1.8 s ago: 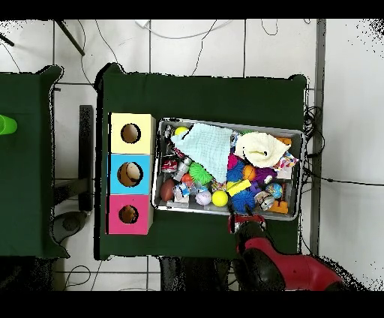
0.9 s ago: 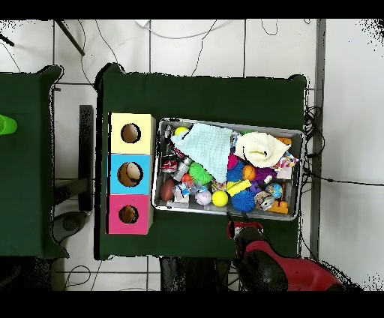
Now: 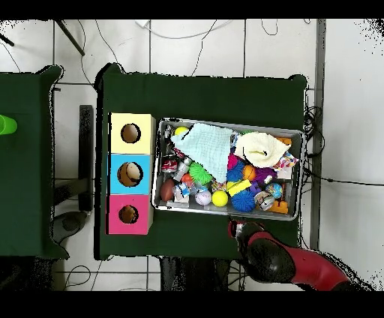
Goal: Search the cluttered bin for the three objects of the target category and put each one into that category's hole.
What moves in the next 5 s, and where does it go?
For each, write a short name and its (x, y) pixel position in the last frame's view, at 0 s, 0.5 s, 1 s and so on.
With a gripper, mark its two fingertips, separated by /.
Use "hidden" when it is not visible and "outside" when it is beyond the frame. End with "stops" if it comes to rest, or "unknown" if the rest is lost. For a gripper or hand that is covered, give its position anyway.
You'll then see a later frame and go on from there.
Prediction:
blue spiky ball: (243, 201) (243, 201) (243, 201) (243, 201) (243, 200) (243, 200) (243, 199) (244, 198) (245, 195) stops
gripper: (232, 217)/(243, 218) (231, 218)/(242, 219) (230, 213)/(241, 214) (232, 208)/(242, 210) (233, 205)/(243, 207) (231, 209)/(241, 209) (231, 207)/(240, 208) (237, 202)/(246, 203) (241, 202)/(250, 203) (239, 199)/(249, 199) (237, 198)/(247, 198)

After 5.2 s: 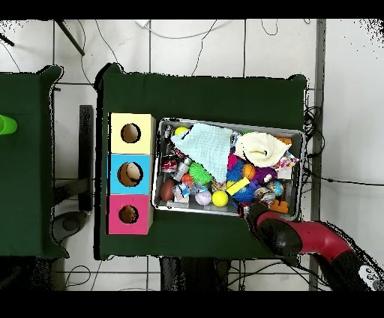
blue spiky ball: (244, 193) (244, 193) (245, 191) (248, 188) (250, 182) (248, 177) (245, 173) (238, 167) (231, 160) (231, 155) (234, 155)
gripper: (237, 198)/(247, 197) (242, 198)/(242, 198) (243, 197)/(243, 197) (249, 192)/(249, 192) (251, 184)/(251, 184) (249, 181)/(249, 181) (249, 177)/(249, 177) (241, 171)/(241, 171) (233, 167)/(233, 167) (232, 160)/(232, 160) (236, 160)/(236, 160)

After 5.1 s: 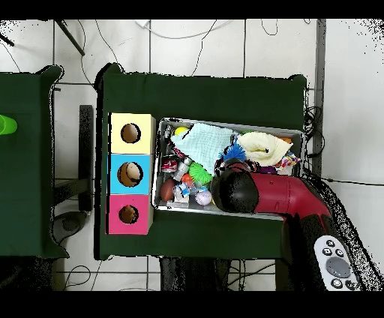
blue spiky ball: (235, 155) (241, 156) (254, 160) (257, 160) (255, 154) (254, 145) (246, 140) (233, 141) stops
gripper: (236, 161)/(236, 161) (245, 162)/(245, 162) (259, 166)/(259, 166) (261, 167)/(261, 167) (257, 156)/(257, 156) (258, 146)/(258, 146) (254, 140)/(266, 141) (255, 138)/(268, 139) (277, 155)/(290, 156) (285, 175)/(299, 177) (266, 173)/(280, 172)

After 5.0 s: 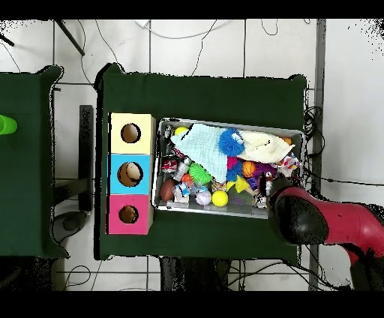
gripper: (269, 173)/(283, 173) (257, 171)/(271, 170) (255, 170)/(268, 170) (250, 176)/(262, 175) (258, 176)/(269, 176) (269, 188)/(280, 188) (259, 195)/(271, 195) (245, 192)/(256, 190) (241, 194)/(252, 192) (250, 196)/(261, 195) (254, 195)/(265, 194)

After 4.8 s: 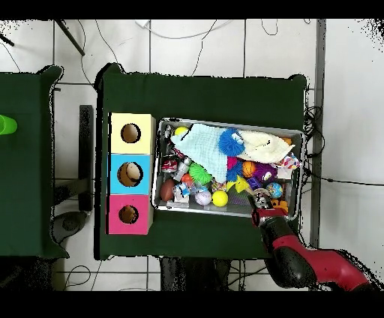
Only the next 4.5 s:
gripper: (254, 195)/(265, 194) (253, 194)/(264, 193) (255, 194)/(265, 193) (254, 195)/(264, 195) (254, 193)/(264, 192) (264, 190)/(274, 190) (266, 190)/(276, 190) (256, 192)/(267, 190) (247, 192)/(257, 190) (247, 191)/(256, 190)

